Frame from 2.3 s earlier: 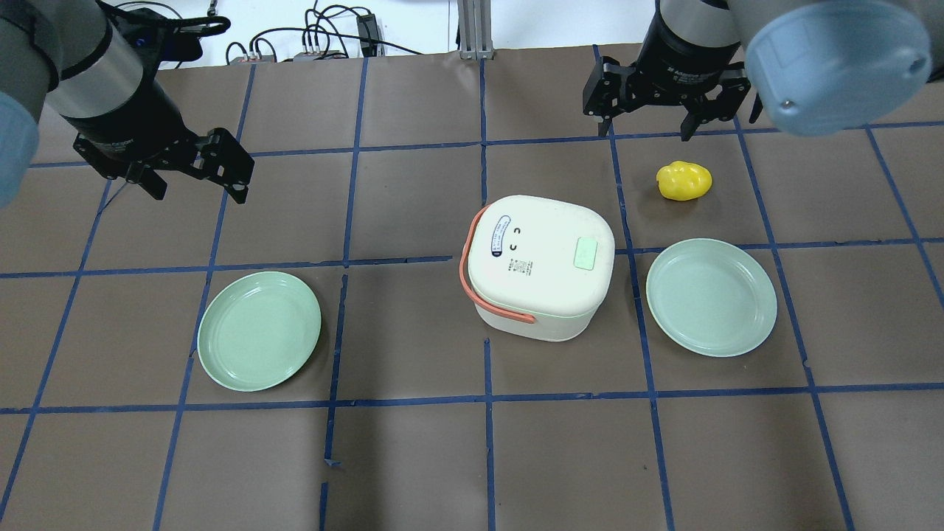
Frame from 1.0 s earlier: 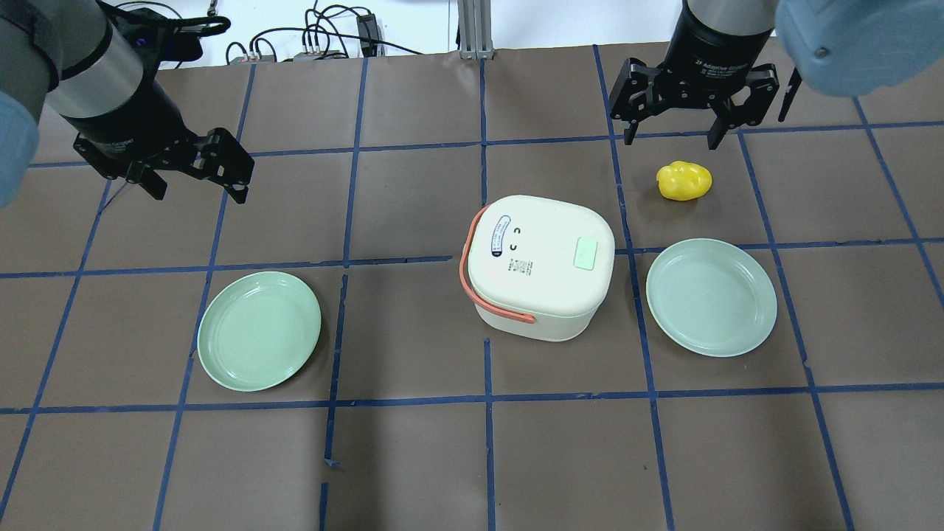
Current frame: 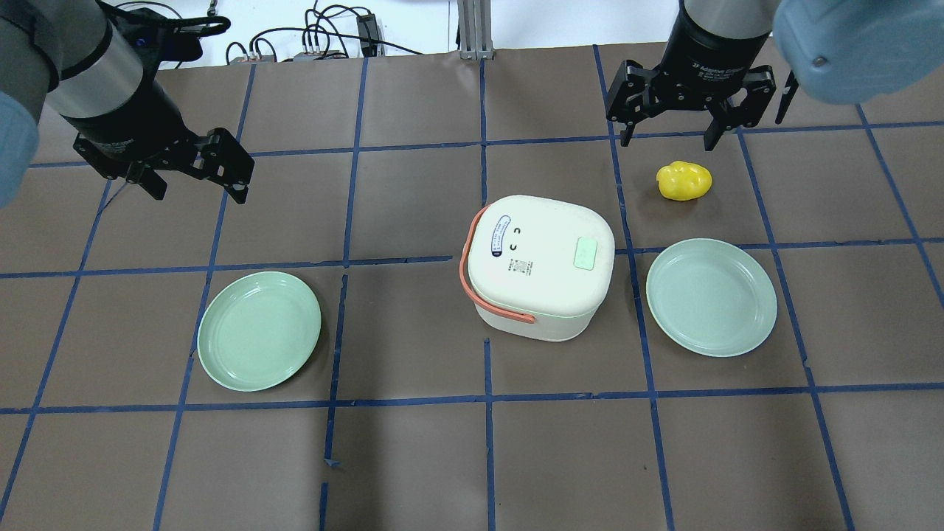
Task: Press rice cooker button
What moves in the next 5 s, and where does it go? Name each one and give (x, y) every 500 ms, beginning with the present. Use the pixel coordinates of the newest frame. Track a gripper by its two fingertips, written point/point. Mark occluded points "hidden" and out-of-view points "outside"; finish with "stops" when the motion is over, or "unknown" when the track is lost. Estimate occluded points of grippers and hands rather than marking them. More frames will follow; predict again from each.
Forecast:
robot's right gripper: (628, 139)/(705, 143) (623, 141)/(699, 146) (620, 142)/(697, 148) (620, 143)/(696, 149) (618, 143)/(694, 150) (588, 155)/(658, 161) (580, 177)/(627, 184) (587, 206)/(593, 207) (587, 229)/(587, 229) (587, 242)/(588, 242) (588, 256)/(589, 256)

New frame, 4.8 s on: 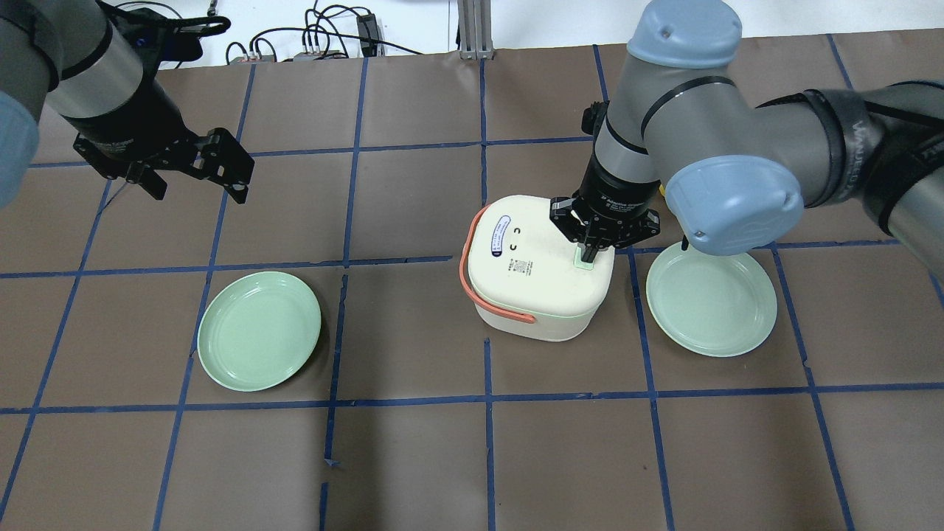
robot's right gripper: (588, 253)/(589, 253) (587, 257)/(590, 258) (586, 257)/(590, 258) (586, 257)/(590, 258) (592, 250)/(598, 251) (620, 193)/(626, 194) (638, 162)/(649, 162) (607, 142)/(682, 139) (600, 137)/(681, 137) (615, 157)/(693, 158) (636, 151)/(714, 155)

